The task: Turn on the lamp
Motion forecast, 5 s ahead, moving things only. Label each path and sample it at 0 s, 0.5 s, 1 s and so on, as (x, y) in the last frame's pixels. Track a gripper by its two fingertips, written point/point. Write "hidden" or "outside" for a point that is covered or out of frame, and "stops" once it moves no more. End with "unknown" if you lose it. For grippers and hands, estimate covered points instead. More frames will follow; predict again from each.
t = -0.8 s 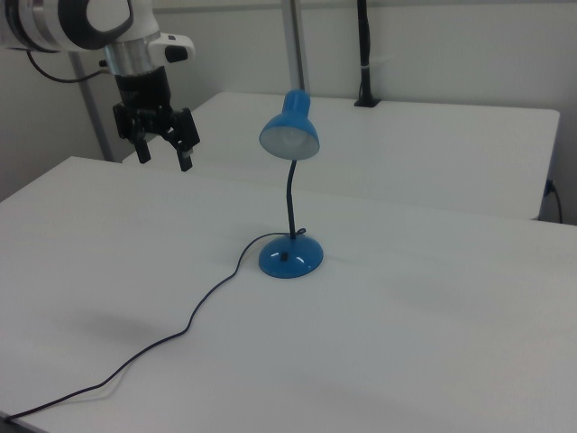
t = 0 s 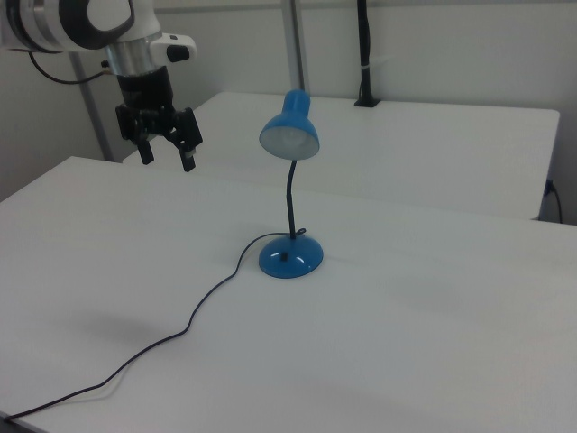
gripper: (190, 169)/(152, 163) (189, 170)/(153, 164) (176, 173)/(169, 173) (173, 173)/(172, 173) (177, 190)/(177, 190) (207, 226)/(206, 226) (259, 232)/(259, 232) (280, 240)/(280, 240) (287, 248)/(286, 248) stops

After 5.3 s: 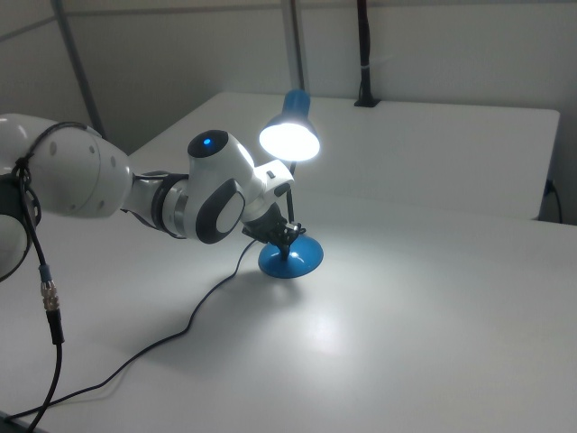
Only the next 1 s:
gripper: (288, 250)/(287, 250) (264, 249)/(263, 249) (214, 219)/(213, 219)

